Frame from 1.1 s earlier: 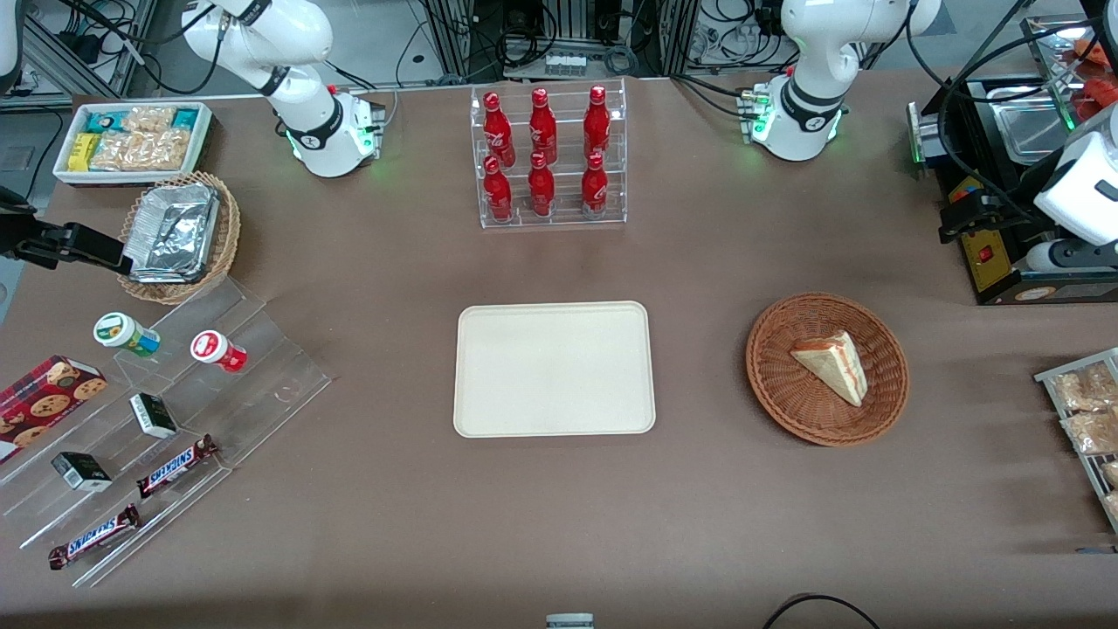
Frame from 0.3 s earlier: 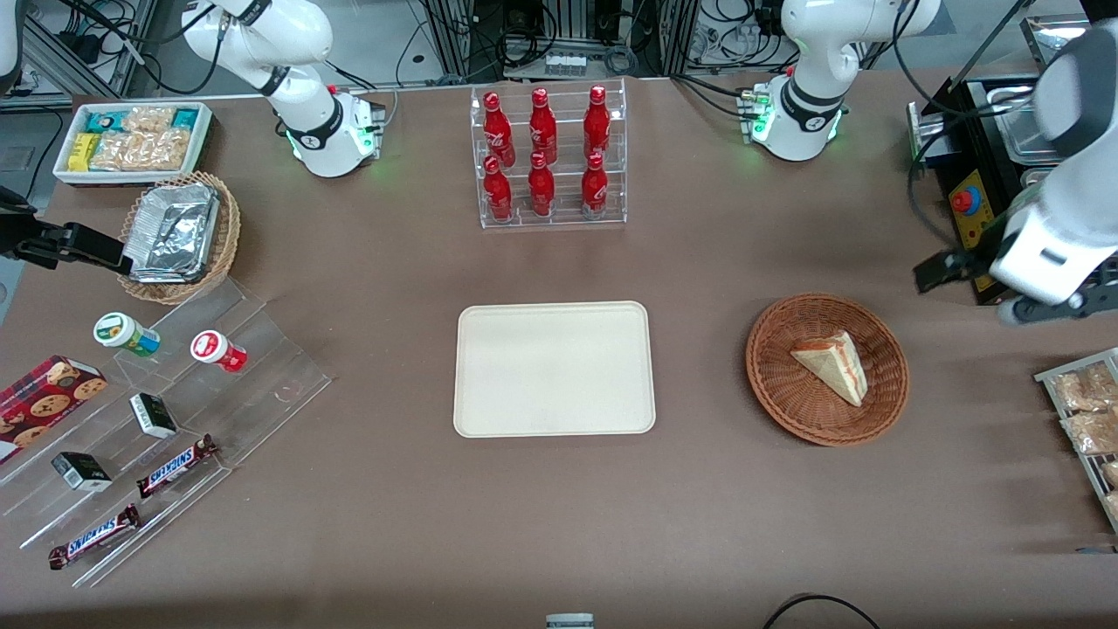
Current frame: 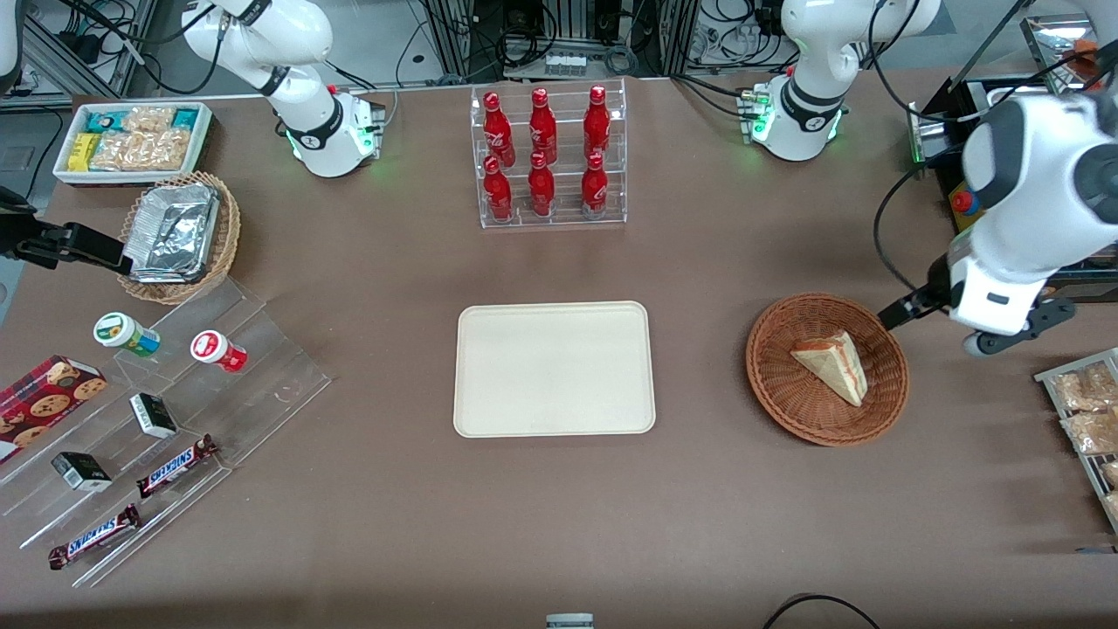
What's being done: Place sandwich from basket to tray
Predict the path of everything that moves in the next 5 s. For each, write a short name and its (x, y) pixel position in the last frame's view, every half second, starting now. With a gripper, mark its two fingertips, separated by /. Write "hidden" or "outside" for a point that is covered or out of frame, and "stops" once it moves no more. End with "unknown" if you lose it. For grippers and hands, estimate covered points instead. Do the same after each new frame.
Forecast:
triangular sandwich: (835, 365) (835, 365) (835, 365) (835, 365) (835, 365) (837, 362) (825, 350) (739, 331) (641, 333) (578, 353) (558, 363)
gripper: (888, 324)/(939, 299) (843, 358)/(875, 323) (829, 361)/(858, 327) (823, 366)/(851, 333) (819, 364)/(841, 338) (828, 359)/(835, 349) (828, 336)/(835, 329) (731, 304)/(741, 299) (627, 298)/(637, 295) (564, 328)/(575, 326) (552, 342)/(562, 341)

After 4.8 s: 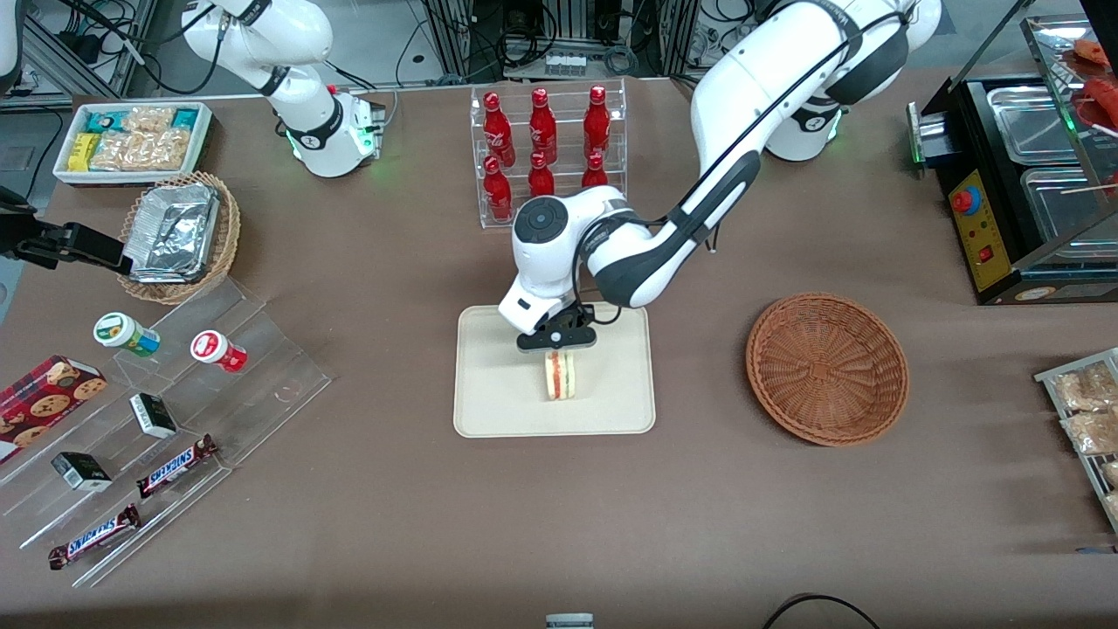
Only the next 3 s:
gripper: (554, 339)/(564, 338) (550, 342)/(564, 341) (532, 348)/(577, 343) (580, 336)/(631, 316) (691, 299)/(751, 278) (857, 258)/(927, 250) (952, 242)/(1026, 243)

